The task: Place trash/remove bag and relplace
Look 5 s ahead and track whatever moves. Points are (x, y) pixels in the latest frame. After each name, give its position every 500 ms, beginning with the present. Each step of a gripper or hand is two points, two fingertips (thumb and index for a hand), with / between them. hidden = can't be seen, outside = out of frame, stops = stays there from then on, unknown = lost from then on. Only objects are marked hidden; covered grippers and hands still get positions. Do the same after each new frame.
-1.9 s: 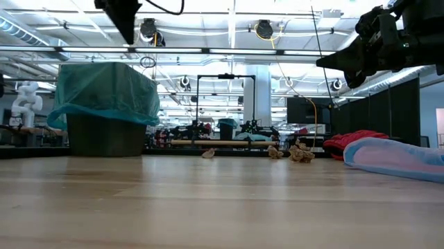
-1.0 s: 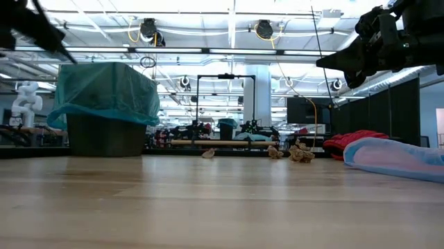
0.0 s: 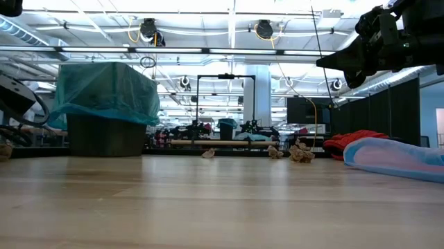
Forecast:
long crumpled brown paper: hidden (64, 111) (159, 33) (172, 12) (148, 12) (142, 38) (132, 61) hidden hidden hidden hidden
robot's left gripper: outside (10, 147)/(10, 148) (159, 48)/(159, 48) (167, 27)/(167, 27) (144, 26)/(144, 26) (134, 48)/(134, 48) (120, 66)/(124, 68) (127, 62)/(130, 64) (135, 54)/(136, 54) (58, 92)/(58, 92) (4, 127)/outside
robot's right gripper: (316, 64)/(316, 64) (316, 62)/(316, 62) (316, 61)/(316, 61) (316, 64)/(316, 64) (316, 66)/(316, 66) (317, 70)/(317, 70) (318, 74)/(318, 74) (317, 72)/(317, 72) (317, 71)/(317, 71) (316, 68)/(316, 68) (316, 67)/(316, 67)

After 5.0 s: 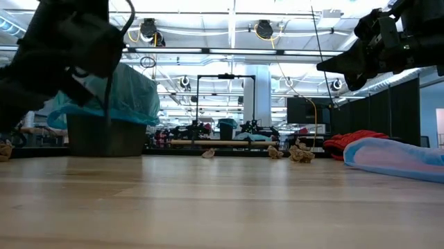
crumpled brown paper: (3, 152) (3, 152) (3, 154) (82, 121) (128, 89) (127, 59) (126, 36) hidden hidden hidden hidden
robot's left gripper: (4, 127)/outside outside outside (49, 158)/(49, 158) (160, 43)/(160, 43) (146, 22)/(146, 22) (131, 43)/(132, 44) (121, 50)/(124, 54) (143, 45)/(144, 45) (150, 46)/(150, 46) (109, 63)/(109, 63)
robot's right gripper: (316, 67)/(316, 67) (316, 68)/(316, 68) (316, 68)/(316, 68) (316, 67)/(316, 67) (316, 68)/(316, 68) (316, 70)/(316, 70) (315, 73)/(315, 73) (315, 75)/(315, 75) stops

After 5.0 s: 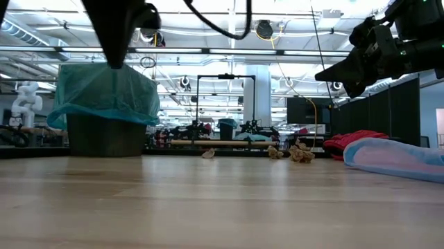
crumpled brown paper: hidden hidden hidden hidden hidden (58, 74) (85, 51) (118, 22) hidden hidden hidden
robot's left gripper: (109, 63)/(109, 63) (0, 34)/outside outside outside outside (22, 85)/(22, 85) (151, 3)/(151, 3) (128, 19)/(128, 19) (116, 57)/(116, 58) (113, 65)/(113, 68) (116, 76)/(116, 76)
robot's right gripper: (315, 77)/(315, 77) (315, 77)/(315, 77) (315, 77)/(315, 77) (315, 77)/(315, 77) (315, 77)/(315, 77) (314, 75)/(314, 75) (314, 76)/(314, 76) (314, 72)/(314, 72) (313, 68)/(313, 68) (314, 74)/(314, 74) (315, 80)/(315, 80)

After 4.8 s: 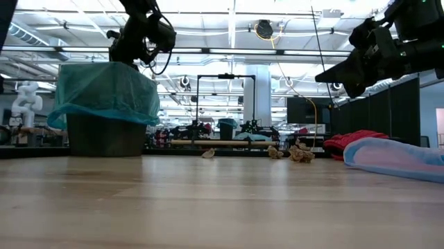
black bin with teal bag: (105, 109) (123, 107) (139, 105) (145, 104) stops
robot's left gripper: (113, 74)/(113, 75) (123, 79)/(123, 79) (138, 79)/(138, 79) (148, 63)/(148, 63) outside outside outside outside outside stops
robot's right gripper: (315, 79)/(315, 79) (315, 80)/(315, 80) (315, 80)/(315, 80) (315, 80)/(315, 80) (313, 84)/(313, 84) (302, 86)/(302, 86) (238, 105)/(238, 106) (210, 138)/(216, 141) (204, 146)/(210, 148) (212, 146)/(215, 148) (213, 149)/(212, 147)

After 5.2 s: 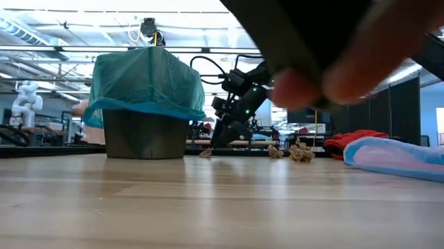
black bin with teal bag: (145, 104) (145, 104) (145, 104) (145, 104) (145, 104) (145, 104) (146, 106) (150, 110) (150, 110) (150, 110) (154, 110)
hand on the right: (336, 91)/(283, 97) (288, 85)/(245, 86) (359, 105)/(306, 110) outside outside outside outside outside outside outside outside
robot's left gripper: outside outside outside outside outside (157, 34)/(157, 34) (155, 71)/(155, 71) (175, 67)/(175, 67) (133, 52)/(133, 52) (112, 69)/(112, 69) (124, 75)/(124, 75)
robot's right gripper: (213, 147)/(210, 144) (213, 146)/(209, 142) (216, 148)/(215, 148) (251, 110)/(251, 110) (253, 111)/(253, 111) (260, 113)/(260, 113) (258, 97)/(258, 97) stops

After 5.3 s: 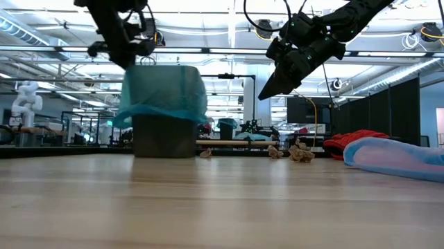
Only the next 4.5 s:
black bin with teal bag: (163, 111) (176, 111) (191, 111) (205, 111) stops
small brown paper scrap: (205, 154) (215, 154) (228, 154) (242, 154) (244, 154) (245, 154) (245, 154) (245, 154) (244, 154) (248, 156)
robot's left gripper: (139, 78)/(139, 78) (136, 83)/(136, 83) (166, 96)/(166, 96) (180, 85)/(180, 85) (175, 72)/(175, 72) (173, 64)/(173, 64) stops
robot's right gripper: (259, 98)/(259, 98) (259, 98)/(259, 98) (262, 102)/(262, 102) (262, 124)/(262, 124) (245, 142)/(247, 144) (244, 149)/(246, 149) (247, 151)/(247, 151) (245, 151)/(251, 152) (244, 153)/(245, 153) (252, 158)/(252, 158)

